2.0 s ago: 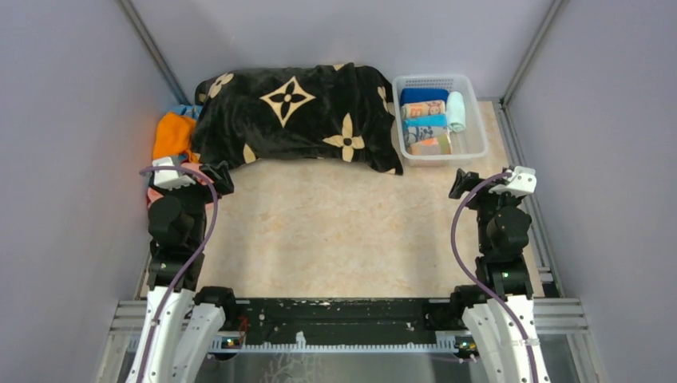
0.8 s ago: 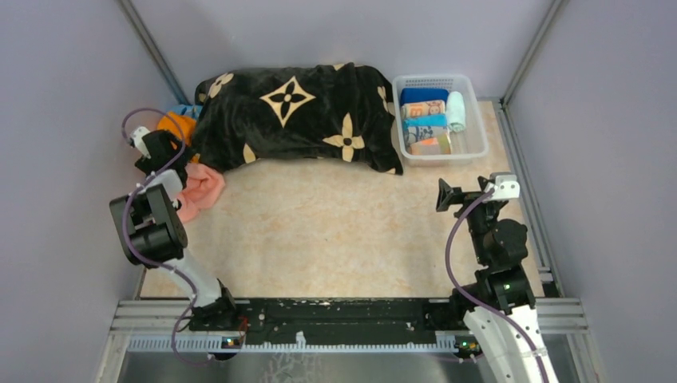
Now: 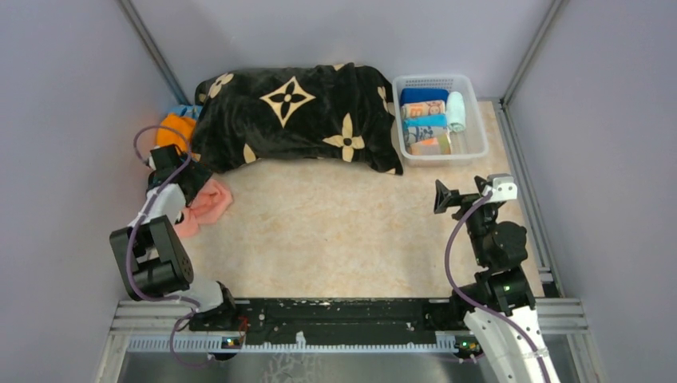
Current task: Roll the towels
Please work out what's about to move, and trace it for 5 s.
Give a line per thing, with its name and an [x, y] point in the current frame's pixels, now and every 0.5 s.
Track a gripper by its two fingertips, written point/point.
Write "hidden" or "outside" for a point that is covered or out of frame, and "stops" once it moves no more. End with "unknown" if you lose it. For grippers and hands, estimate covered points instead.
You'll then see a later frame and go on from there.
pink panda towel: [200, 207] [213, 209] [319, 207] [337, 208] [338, 208] [338, 209] [334, 210] [330, 205] [336, 183] [329, 184] [313, 196]
robot's left gripper: [196, 191]/[210, 174] [240, 193]/[241, 192] [313, 186]/[325, 182] [288, 220]/[306, 217] [285, 231]/[300, 230] [296, 227]/[299, 227] [283, 227]/[283, 227] [260, 214]/[260, 214] [235, 181]/[235, 181] [244, 176]/[244, 176] [235, 194]/[235, 194]
robot's right gripper: [438, 179]/[475, 175] [437, 179]/[474, 176] [427, 180]/[461, 175] [394, 198]/[417, 192] [370, 219]/[390, 211] [363, 235]/[382, 224] [360, 247]/[373, 238] [381, 238]/[381, 237] [434, 176]/[434, 176] [417, 160]/[417, 160] [381, 160]/[390, 158]

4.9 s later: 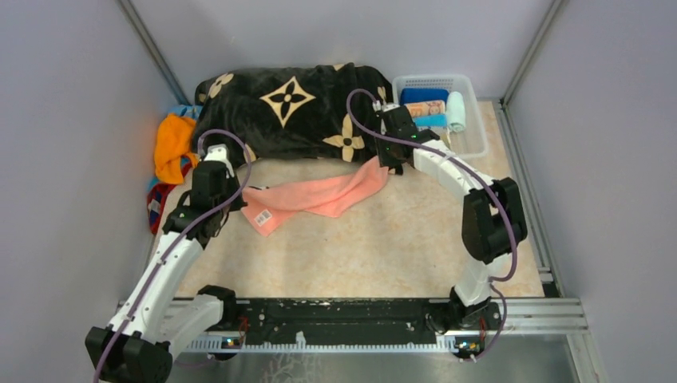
pink panda towel: [314, 196] [306, 198] [299, 198] [302, 198] [315, 196] [323, 208] [328, 216] [327, 216] [326, 216] [318, 203] [321, 206]
robot's left gripper: [239, 193]/[239, 193] [230, 189]/[230, 189] [230, 186]/[230, 186] [233, 185]/[233, 185] [238, 171]/[238, 171] [261, 198]/[261, 198] [257, 196]/[257, 196] [256, 196]/[256, 196] [254, 195]/[254, 195] [252, 189]/[252, 189] [231, 161]/[231, 161]
robot's right gripper: [383, 161]/[391, 159] [371, 194]/[384, 190] [358, 192]/[373, 194] [373, 194]/[373, 194] [404, 178]/[405, 178] [384, 176]/[393, 174] [392, 218]/[405, 216] [387, 234]/[399, 232] [390, 235]/[397, 234] [407, 223]/[408, 223] [437, 182]/[438, 182]

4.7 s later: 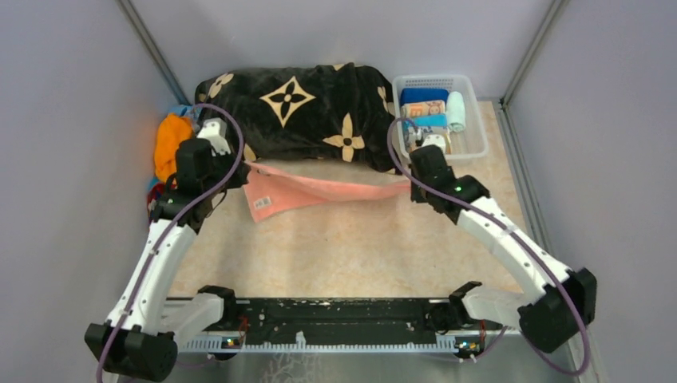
pink panda towel: [313, 190] [326, 217] [340, 243] [349, 220] [348, 206] [348, 213] stops
robot's left gripper: [247, 167]/[247, 167] [226, 185]/[226, 185] [254, 215]/[254, 215] [271, 185]/[271, 185] [270, 185]/[270, 185] [267, 206]/[267, 206] [268, 222]/[268, 222] [267, 227]/[267, 227] [265, 228]/[265, 228] [266, 235]/[266, 235] [263, 237]/[266, 235]
robot's right gripper: [418, 190]/[419, 190] [442, 198]/[442, 198] [429, 219]/[430, 219] [425, 184]/[425, 184] [425, 184]/[425, 184] [428, 209]/[428, 209] [427, 226]/[427, 226] [426, 230]/[426, 230] [427, 233]/[428, 233] [427, 222]/[428, 222] [429, 227]/[430, 228]

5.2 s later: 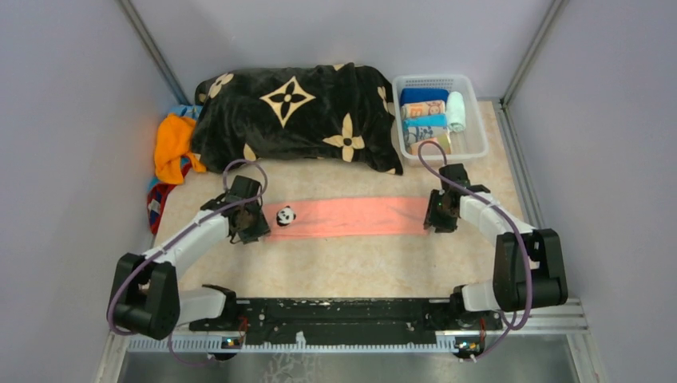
robot's left gripper: [257, 238]/[267, 233] [255, 222]/[271, 215] [273, 214]/[280, 210] [271, 210]/[283, 203] [262, 200]/[281, 191] [245, 198]/[268, 189] [246, 199]/[270, 191] [264, 204]/[285, 198] [286, 217]/[300, 210] [298, 223]/[304, 219] [302, 224]/[305, 222]
robot's right gripper: [427, 227]/[436, 230] [423, 208]/[435, 212] [413, 196]/[424, 199] [419, 191]/[429, 195] [421, 205]/[434, 207] [423, 213]/[431, 214] [430, 212]/[430, 212] [451, 199]/[451, 199] [368, 195]/[369, 194] [326, 202]/[327, 202] [318, 206]/[318, 206]

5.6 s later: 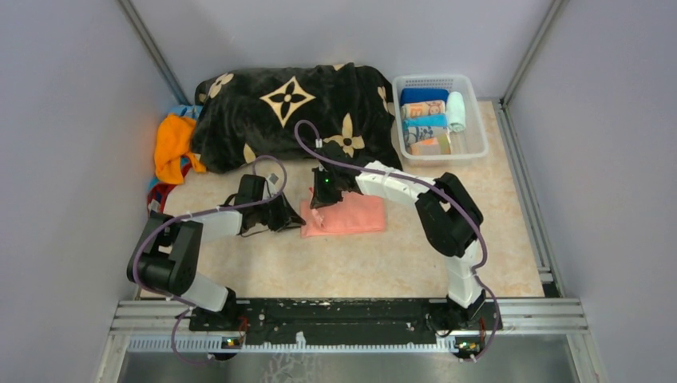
pink panda towel: [344, 215] [342, 215] [340, 215] [339, 214] [339, 214] [339, 214] [339, 215] [336, 216] [334, 224] stops
robot's left gripper: [301, 224]/[305, 222] [301, 224]/[304, 222] [287, 226]/[296, 222] [299, 210]/[311, 207] [306, 227]/[314, 224] [301, 214]/[313, 209] [303, 207]/[313, 202] [300, 206]/[312, 200] [326, 188]/[342, 189] [306, 184]/[324, 185] [307, 216]/[319, 215]
robot's right gripper: [312, 207]/[312, 207] [306, 210]/[306, 210] [311, 210]/[321, 210] [351, 210]/[360, 211] [370, 223]/[377, 226] [369, 201]/[375, 204] [365, 195]/[372, 198] [366, 201]/[374, 203] [344, 250]/[353, 248] [364, 238]/[376, 234] [358, 250]/[364, 248]

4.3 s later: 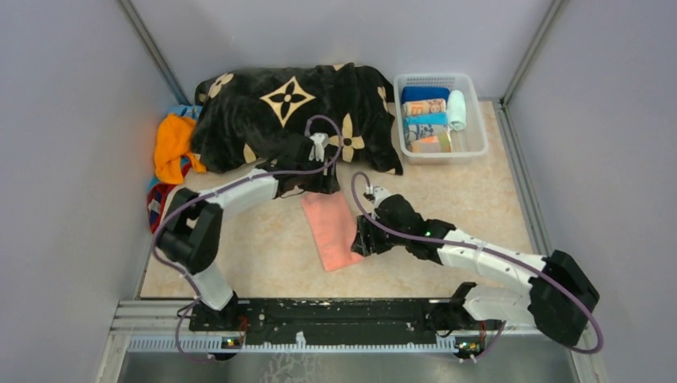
pink panda towel: [333, 230] [336, 226] [338, 223] [338, 224] [339, 224] [341, 219] [332, 215] stops
robot's left gripper: [321, 185]/[339, 188] [302, 216]/[317, 215] [323, 199]/[334, 198] [308, 195]/[323, 195] [320, 227]/[330, 227] [317, 211]/[327, 210] [281, 218]/[298, 211] [272, 231]/[290, 222] [278, 236]/[294, 226] [286, 242]/[300, 231] [296, 240]/[303, 233]
robot's right gripper: [353, 246]/[365, 242] [365, 244]/[372, 241] [349, 260]/[354, 257] [342, 251]/[351, 245] [338, 255]/[345, 248] [323, 260]/[332, 250] [323, 260]/[334, 247] [319, 255]/[327, 244] [322, 251]/[325, 247] [317, 252]/[320, 249] [315, 253]/[318, 250]

